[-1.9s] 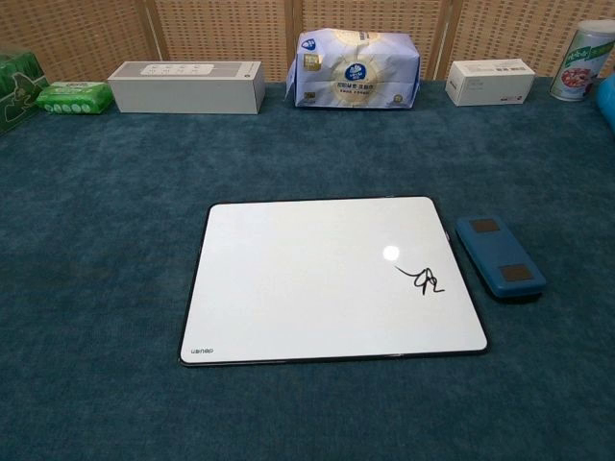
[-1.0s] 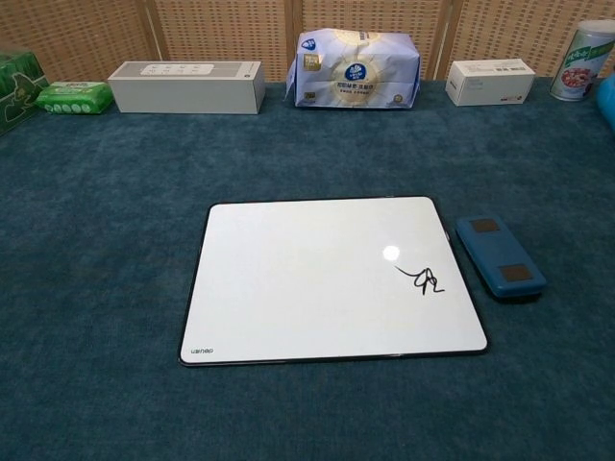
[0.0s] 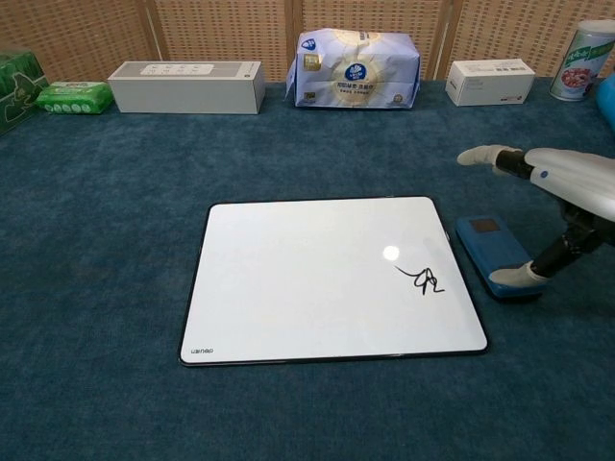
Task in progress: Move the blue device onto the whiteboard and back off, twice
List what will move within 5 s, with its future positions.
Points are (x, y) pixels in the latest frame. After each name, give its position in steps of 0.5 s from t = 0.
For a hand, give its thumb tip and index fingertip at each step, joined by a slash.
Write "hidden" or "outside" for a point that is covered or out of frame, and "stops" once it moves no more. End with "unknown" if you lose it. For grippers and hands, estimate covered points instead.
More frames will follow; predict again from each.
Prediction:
blue whiteboard eraser: (500, 256) (500, 256) (500, 256) (511, 250) (531, 247) (533, 251) (533, 251) (533, 251) (533, 251) (532, 249) (521, 239)
silver five-fingered robot hand: (491, 277)/(459, 159) (477, 280)/(447, 168) (469, 282)/(437, 175) (504, 275)/(473, 169) (560, 267)/(526, 162) (560, 284)/(522, 181) (537, 265)/(512, 209) (541, 269)/(516, 213) (545, 274)/(522, 221) (545, 272)/(525, 228) (534, 262)/(516, 219)

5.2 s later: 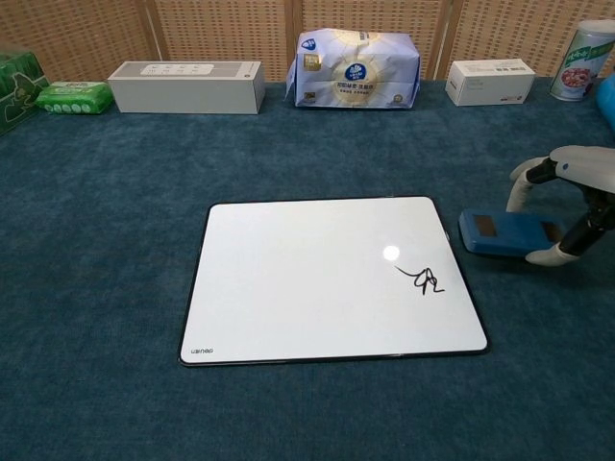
blue whiteboard eraser: (514, 233) (453, 257) (404, 264) (402, 273) (429, 282) (420, 281) (402, 271) (412, 273) (428, 280) (410, 270) (414, 272)
silver five-fingered robot hand: (528, 257)/(510, 213) (471, 280)/(451, 232) (419, 287)/(401, 240) (416, 295)/(396, 249) (445, 305)/(424, 257) (435, 304)/(413, 257) (415, 294)/(394, 248) (425, 296)/(405, 250) (443, 304)/(421, 256) (423, 293)/(402, 247) (428, 296)/(405, 249)

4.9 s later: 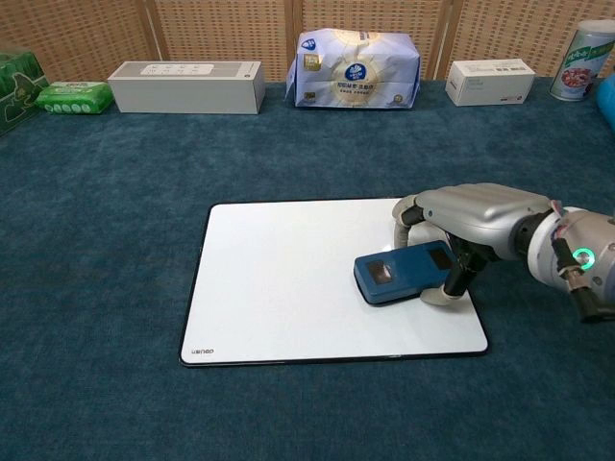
blue whiteboard eraser: (408, 272) (435, 272) (425, 255) (403, 267) (444, 279) (465, 279) (437, 269) (428, 254) (475, 230) (534, 236) (553, 237)
silver five-fingered robot hand: (422, 296)/(400, 250) (452, 297)/(428, 247) (440, 279)/(417, 230) (417, 289)/(395, 244) (459, 304)/(436, 254) (480, 304)/(456, 254) (452, 293)/(429, 246) (442, 277)/(420, 232) (489, 253)/(468, 208) (548, 262)/(527, 215) (563, 263)/(543, 215)

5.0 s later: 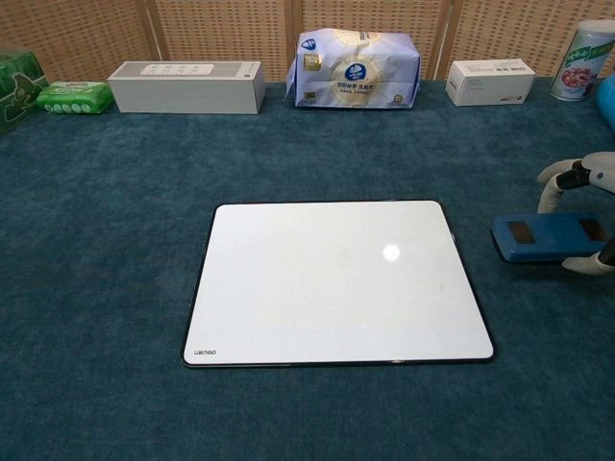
blue whiteboard eraser: (553, 237) (539, 239) (476, 255) (402, 264) (415, 289) (419, 302) (403, 282) (402, 282) (412, 298) (422, 302) (405, 305)
silver five-fingered robot hand: (563, 263)/(543, 215) (551, 265)/(529, 216) (488, 280)/(465, 231) (416, 287)/(395, 241) (429, 313)/(407, 264) (432, 328)/(411, 276) (415, 307)/(395, 257) (414, 307)/(394, 257) (424, 327)/(403, 272) (435, 331)/(412, 274) (418, 332)/(396, 279)

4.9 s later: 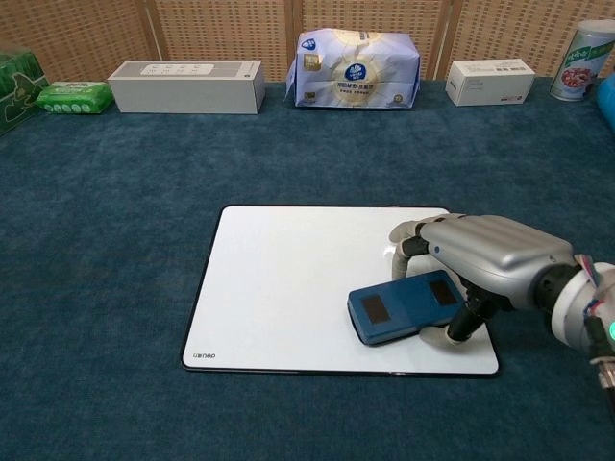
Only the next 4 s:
blue whiteboard eraser: (407, 307) (395, 297) (378, 283) (367, 267) (393, 233) (494, 205) (538, 205) (533, 231) (527, 240)
black-framed whiteboard: (339, 290) (336, 289) (322, 277) stops
silver five-fingered robot hand: (421, 334)/(398, 281) (407, 323)/(386, 272) (392, 307)/(371, 259) (383, 289)/(360, 244) (406, 257)/(386, 211) (504, 230)/(488, 182) (546, 230)/(530, 182) (558, 237)/(533, 179) (578, 229)/(550, 142)

